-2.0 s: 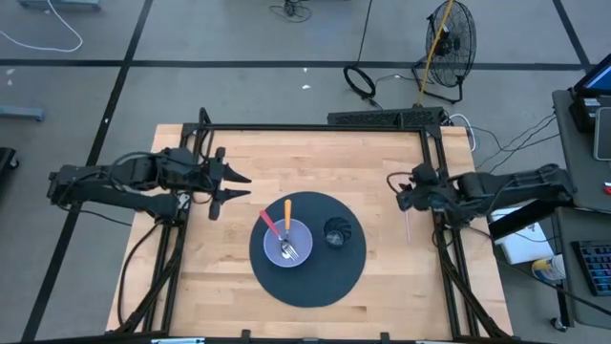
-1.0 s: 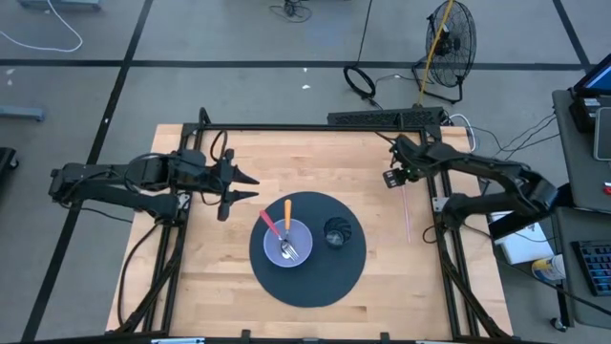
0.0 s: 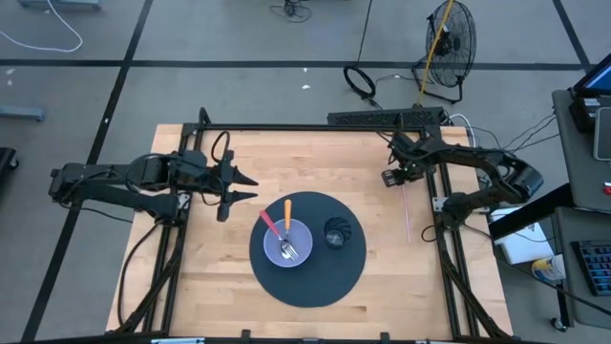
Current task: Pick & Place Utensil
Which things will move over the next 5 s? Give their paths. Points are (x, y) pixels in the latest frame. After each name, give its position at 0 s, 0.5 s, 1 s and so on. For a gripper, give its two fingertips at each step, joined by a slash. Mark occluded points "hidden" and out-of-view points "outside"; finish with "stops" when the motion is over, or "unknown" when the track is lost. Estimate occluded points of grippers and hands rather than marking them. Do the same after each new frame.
pink straw: (405, 211) (407, 208) (412, 202) (408, 202) (397, 207) (383, 204) (372, 194) (363, 183) (359, 175) (359, 177) (362, 184)
robot's right gripper: (401, 182)/(409, 179) (408, 191)/(410, 190) (408, 190)/(408, 190) (400, 183)/(400, 183) (380, 179)/(380, 179) (363, 171)/(363, 171) (358, 161)/(358, 161) (358, 158)/(358, 158) (360, 155)/(360, 155) (363, 156)/(363, 156) (371, 164)/(371, 164)

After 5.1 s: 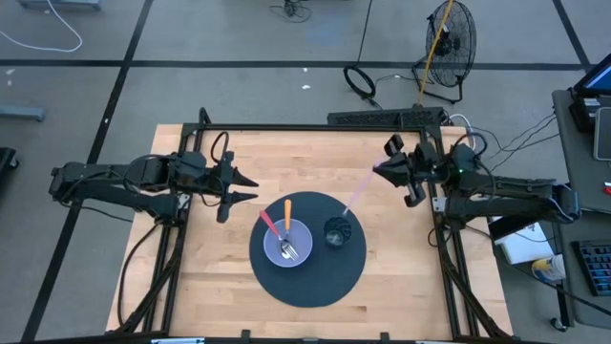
pink straw: (364, 186) (360, 202) (348, 213) (339, 218) (338, 220) (337, 222) (337, 221) (336, 219) (338, 217) (336, 211) (335, 209)
robot's right gripper: (374, 166)/(374, 166) (373, 188)/(373, 188) (349, 199)/(349, 199) (337, 204)/(337, 204) (332, 208)/(332, 208) (332, 210)/(332, 210) (333, 211)/(332, 209) (334, 214)/(331, 206) (339, 205)/(336, 192) (338, 196)/(338, 182) (342, 194)/(341, 179)

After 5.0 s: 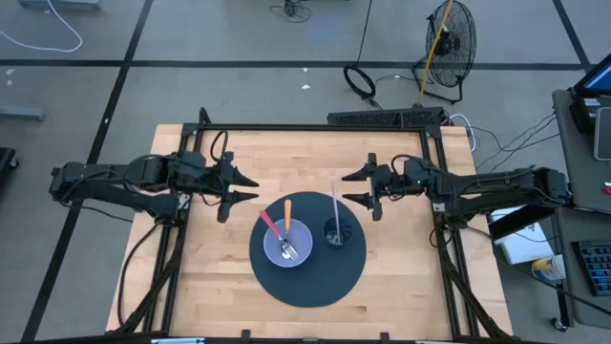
robot's left gripper: (259, 185)/(259, 195) (259, 180)/(260, 190) (247, 176)/(248, 187) (240, 173)/(241, 183) (244, 177)/(245, 187) (245, 182)/(245, 191) (245, 183)/(245, 191) (238, 182)/(238, 191) stops
robot's right gripper: (342, 194)/(341, 179) (361, 186)/(363, 171) (371, 189)/(373, 175) (370, 191)/(372, 177) (377, 193)/(379, 180) (376, 196)/(378, 184) (377, 200)/(378, 187) (381, 200)/(382, 187) (382, 207)/(382, 194) stops

